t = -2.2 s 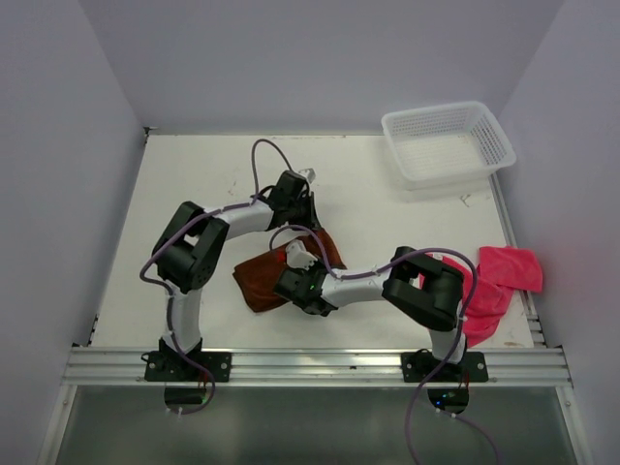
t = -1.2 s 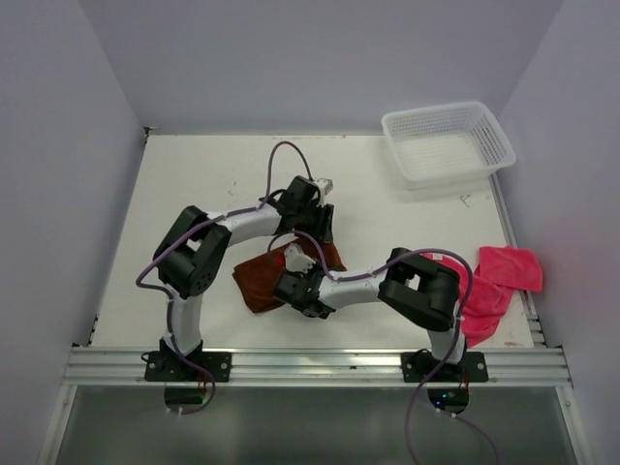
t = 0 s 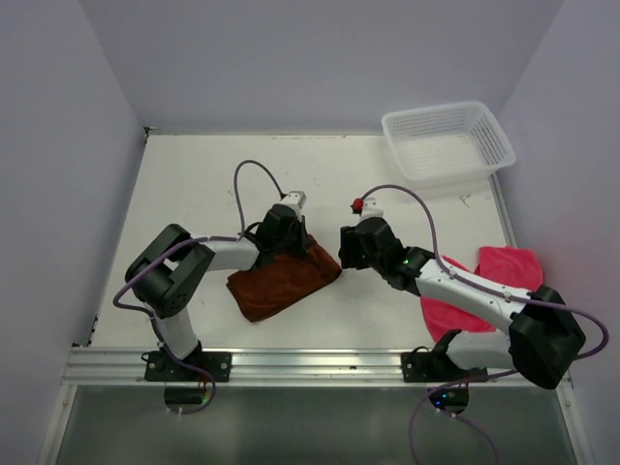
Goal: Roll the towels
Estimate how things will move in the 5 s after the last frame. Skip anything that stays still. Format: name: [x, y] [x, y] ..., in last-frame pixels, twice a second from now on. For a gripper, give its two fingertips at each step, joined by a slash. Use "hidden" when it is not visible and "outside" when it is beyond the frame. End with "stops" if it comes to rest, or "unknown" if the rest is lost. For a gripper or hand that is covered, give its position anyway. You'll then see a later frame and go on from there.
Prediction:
robot's left gripper: [310, 242]/[310, 242] [309, 242]/[309, 242] [305, 236]/[315, 237] [313, 229]/[313, 229] [304, 238]/[304, 238] [290, 229]/[290, 229] [309, 231]/[309, 231] [317, 252]/[317, 252] [315, 254]/[315, 254] stops
robot's right gripper: [339, 254]/[356, 251] [320, 261]/[333, 260] [328, 259]/[328, 259] [335, 258]/[335, 257] [330, 264]/[331, 264] [316, 271]/[317, 271] [313, 272]/[313, 271] [314, 272]/[314, 271] [313, 272]/[316, 268] [312, 268]/[330, 256] [323, 258]/[345, 254]

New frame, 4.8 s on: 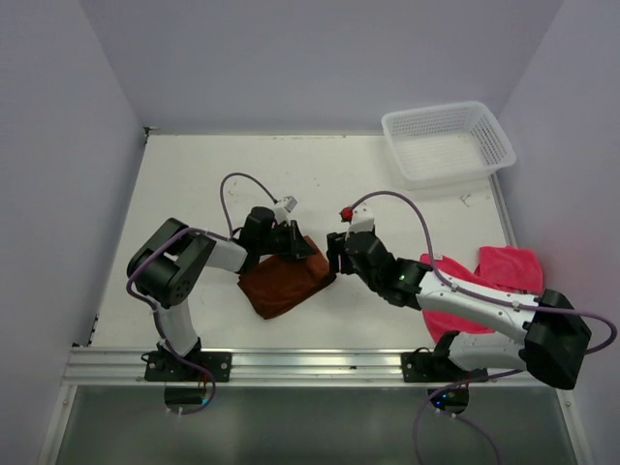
robot's left gripper: [314, 251]/[314, 251] [311, 250]/[311, 250] [310, 250]/[310, 250] [296, 229]/[296, 229] [283, 223]/[283, 223] [277, 213]/[277, 213] [278, 213]/[278, 213] [296, 232]/[296, 232] [296, 263]/[296, 263] stops
robot's right gripper: [327, 253]/[348, 247] [317, 267]/[337, 264] [320, 274]/[328, 273] [326, 274]/[328, 273] [326, 275]/[329, 274] [323, 276]/[325, 275] [306, 284]/[307, 283] [302, 290]/[303, 288] [302, 290]/[303, 289] [300, 297]/[307, 286] [306, 294]/[321, 281]

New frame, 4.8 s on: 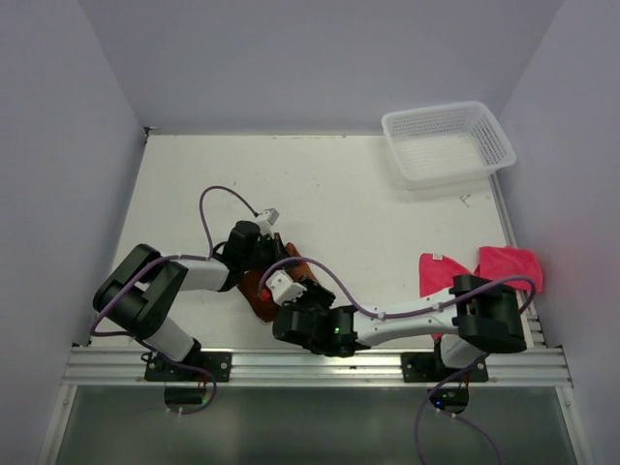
robot's left gripper: [297, 263]/[297, 263] [296, 263]/[296, 263] [295, 263]/[295, 263] [294, 264]/[294, 264] [289, 257]/[289, 257] [286, 239]/[286, 239] [289, 251]/[289, 251] [286, 269]/[286, 269] stops
robot's right gripper: [300, 295]/[313, 281] [315, 275]/[339, 268] [303, 281]/[322, 279] [304, 286]/[313, 284] [309, 287]/[309, 287] [313, 286]/[313, 286] [300, 295]/[301, 294] [295, 299]/[297, 296] [292, 292]/[314, 275] [294, 281]/[315, 279] [289, 290]/[301, 290]

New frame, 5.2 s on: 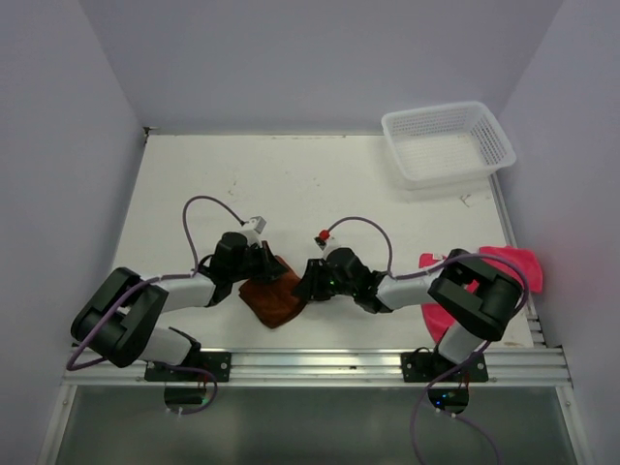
brown towel: [274, 293] [289, 291] [288, 295] [288, 297] [288, 297] [286, 299] [285, 302] [285, 304] [285, 306] [285, 310] [285, 312]
robot's left gripper: [286, 269]/[286, 269] [283, 241]/[283, 241] [289, 254]/[289, 254] [285, 274]/[285, 274] [284, 274]/[284, 274] [281, 275]/[281, 275] [275, 254]/[275, 254] [282, 273]/[282, 273] [284, 266]/[284, 266] [284, 289]/[284, 289] [282, 293]/[282, 293]
robot's right gripper: [293, 293]/[297, 292] [305, 292]/[311, 289] [295, 301]/[299, 297] [287, 311]/[307, 293] [291, 290]/[315, 284] [291, 302]/[301, 299] [290, 309]/[298, 303] [290, 311]/[296, 305] [289, 311]/[296, 304] [287, 315]/[302, 299] [277, 314]/[299, 294]

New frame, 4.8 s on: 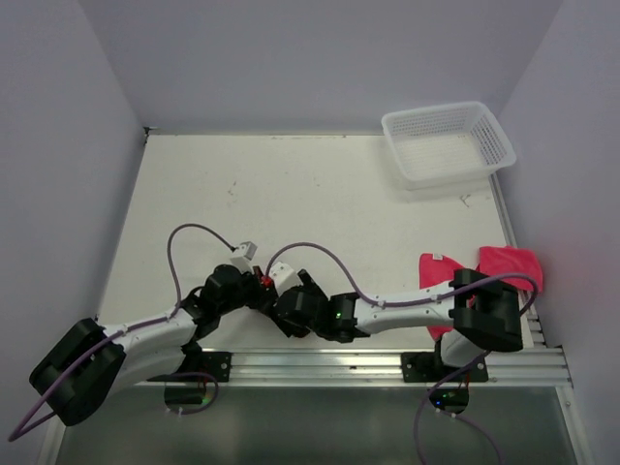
brown towel: [285, 312] [285, 313] [283, 315] [283, 309] [291, 300] [295, 294] [295, 291] [295, 290] [295, 290] [300, 270] [311, 234]
robot's left gripper: [283, 292]/[283, 292] [282, 293]/[282, 293] [282, 294]/[282, 294] [278, 262]/[278, 262] [293, 259]/[293, 259] [293, 282]/[293, 282] [292, 281]/[292, 281] [289, 281]/[289, 281] [287, 279]/[287, 279] [278, 262]/[278, 262] [256, 212]/[256, 212]
robot's right gripper: [280, 316]/[301, 294] [284, 314]/[304, 300] [293, 322]/[301, 317] [302, 309]/[306, 306] [307, 299]/[311, 296] [303, 300]/[310, 296] [286, 298]/[315, 280] [280, 308]/[306, 288] [293, 305]/[307, 294] [295, 302]/[303, 296] [308, 285]/[316, 280]

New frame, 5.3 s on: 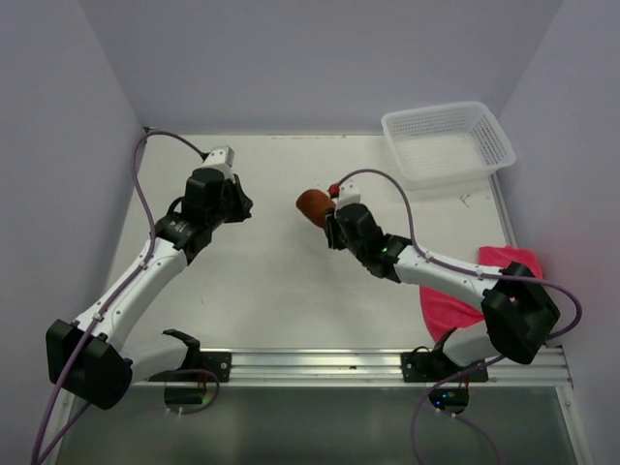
brown towel: [319, 210] [396, 134] [414, 136] [415, 156] stops
robot's left gripper: [251, 202]/[251, 202] [248, 210]/[248, 210] [251, 216]/[251, 216] [256, 220]/[256, 220] [259, 221]/[259, 221] [261, 221]/[261, 221] [260, 218]/[260, 218] [256, 213]/[259, 214] stops
robot's right gripper: [327, 227]/[336, 224] [401, 139]/[411, 141] [410, 157]/[418, 159] [411, 165]/[428, 169] [409, 164]/[433, 170] [414, 150]/[440, 156] [426, 160]/[448, 165] [413, 240]/[425, 244] [408, 256]/[422, 259] [416, 255]/[429, 259] [419, 253]/[429, 257]

